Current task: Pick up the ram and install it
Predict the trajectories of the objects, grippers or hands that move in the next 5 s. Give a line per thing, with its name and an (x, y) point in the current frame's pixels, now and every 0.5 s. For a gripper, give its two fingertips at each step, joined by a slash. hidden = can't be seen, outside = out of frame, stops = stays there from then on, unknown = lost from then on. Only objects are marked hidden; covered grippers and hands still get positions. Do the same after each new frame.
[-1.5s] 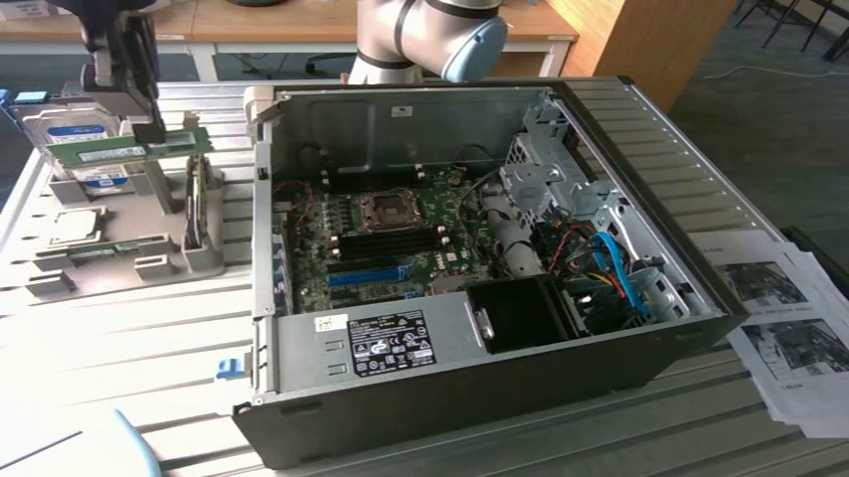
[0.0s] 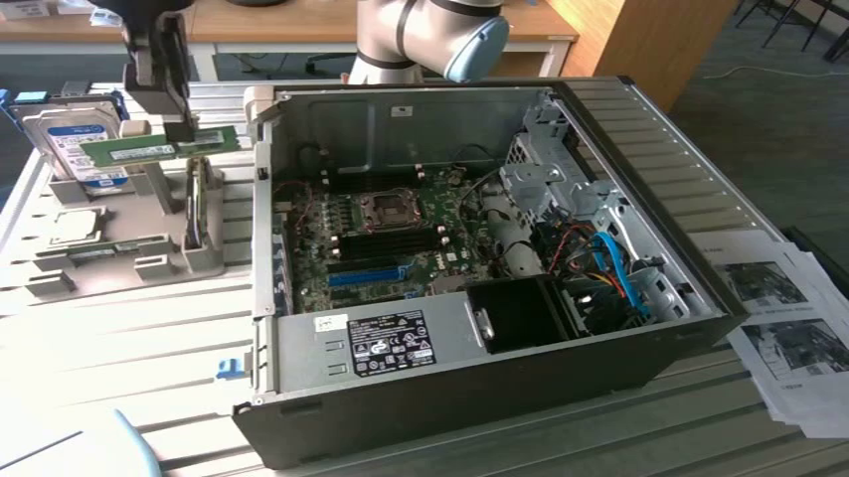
green RAM stick: (161, 146) (170, 145) (180, 145) (190, 144) (202, 144) (213, 144) (224, 143) (235, 143) (246, 142) (257, 142) (268, 141)
black robot gripper: (180, 140)/(182, 135) (191, 140)/(192, 135) (201, 139)/(202, 134) (211, 139)/(213, 134) (222, 138)/(223, 133) (233, 138)/(234, 132) (244, 137)/(244, 132) (255, 136)/(255, 131) (266, 136)/(266, 131) (277, 136)/(277, 130) (288, 135)/(288, 130)

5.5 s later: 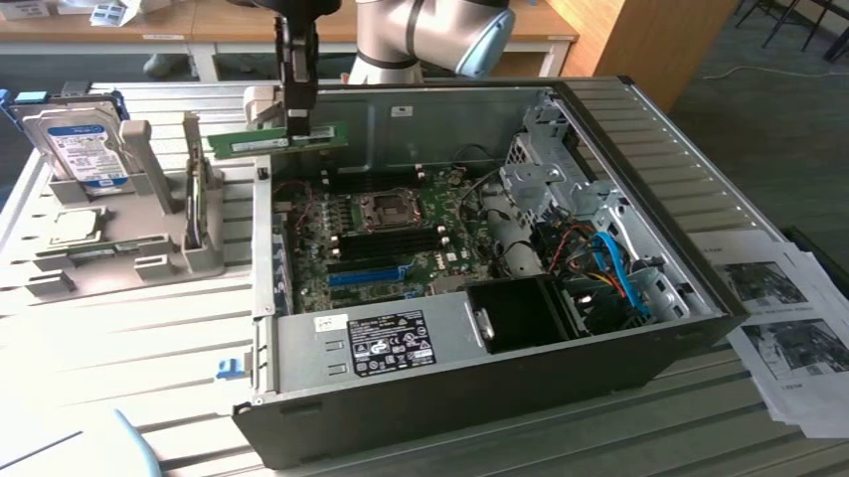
green RAM stick: (279, 140) (288, 140) (297, 140) (306, 139) (316, 139) (326, 138) (336, 138) (345, 138) (353, 137) (361, 137) (369, 137)
black robot gripper: (299, 135)/(299, 130) (310, 134)/(309, 129) (321, 134)/(320, 129) (332, 133)/(331, 129) (342, 132)/(341, 128) (352, 132)/(351, 128) (362, 131)/(361, 127) (371, 131)/(370, 127) (379, 131)/(377, 127) (387, 130)/(385, 126) (395, 130)/(393, 126)

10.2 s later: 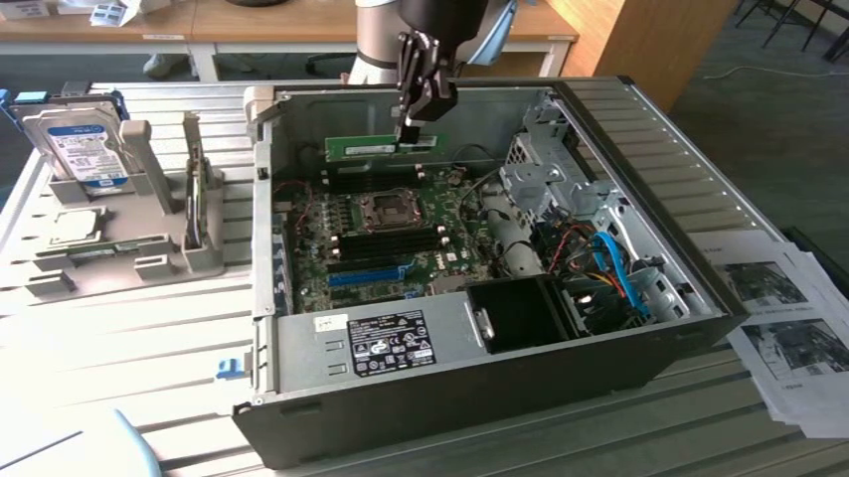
green RAM stick: (385, 147) (386, 148) (387, 149) (388, 149) (389, 151) (389, 153) (389, 156) (389, 158) (388, 161) (388, 165) (387, 169)
black robot gripper: (409, 143)/(407, 138) (410, 144)/(408, 139) (411, 145)/(410, 139) (412, 145)/(411, 140) (412, 147)/(411, 142) (412, 149)/(411, 144) (412, 151)/(410, 146) (411, 153)/(410, 149) (411, 156)/(410, 152) (411, 160)/(410, 156) (411, 164)/(409, 160)

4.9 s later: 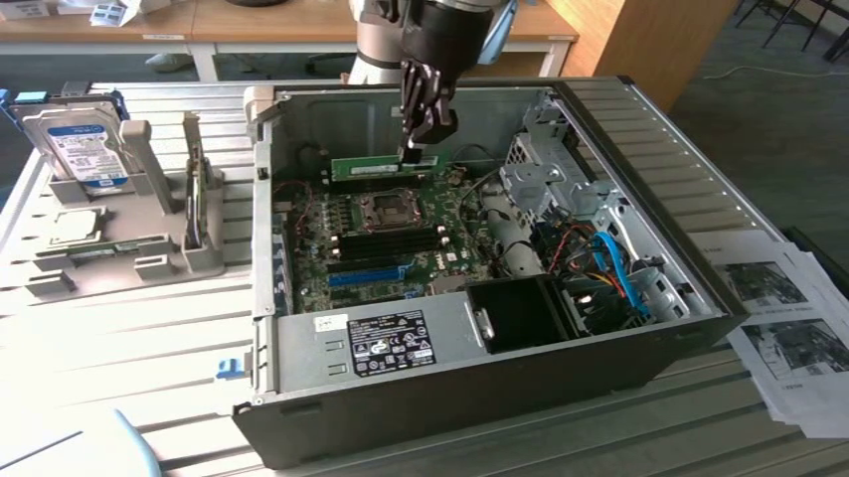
green RAM stick: (387, 168) (387, 174) (386, 180) (386, 186) (386, 191) (386, 196) (386, 200) (386, 205) stops
black robot gripper: (411, 163)/(410, 159) (410, 169)/(409, 164) (410, 176)/(409, 171) (408, 182)/(407, 178) (407, 187)/(406, 183) (407, 192)/(405, 188) (406, 196)/(405, 192) (406, 200)/(405, 196) stops

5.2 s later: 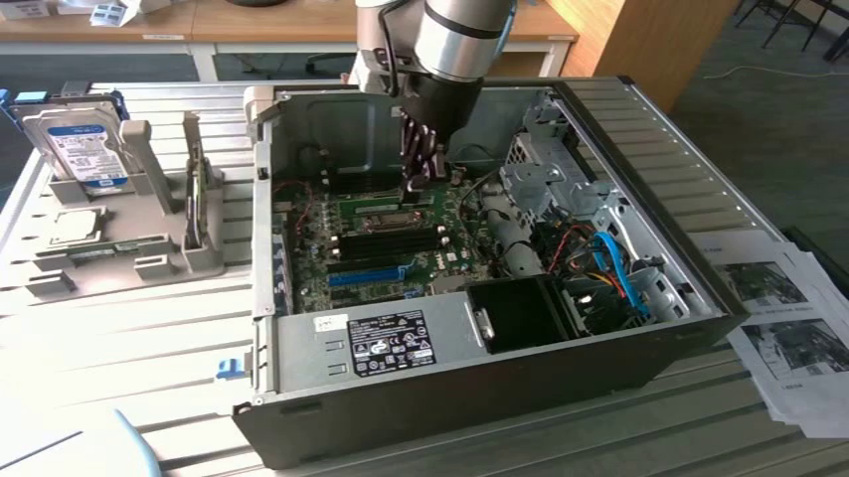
black robot gripper: (410, 203)/(409, 199) (411, 206)/(410, 202) (413, 209)/(411, 205) (414, 212)/(413, 208) (414, 213)/(413, 209) (414, 213)/(413, 209) (414, 214)/(413, 210) stops

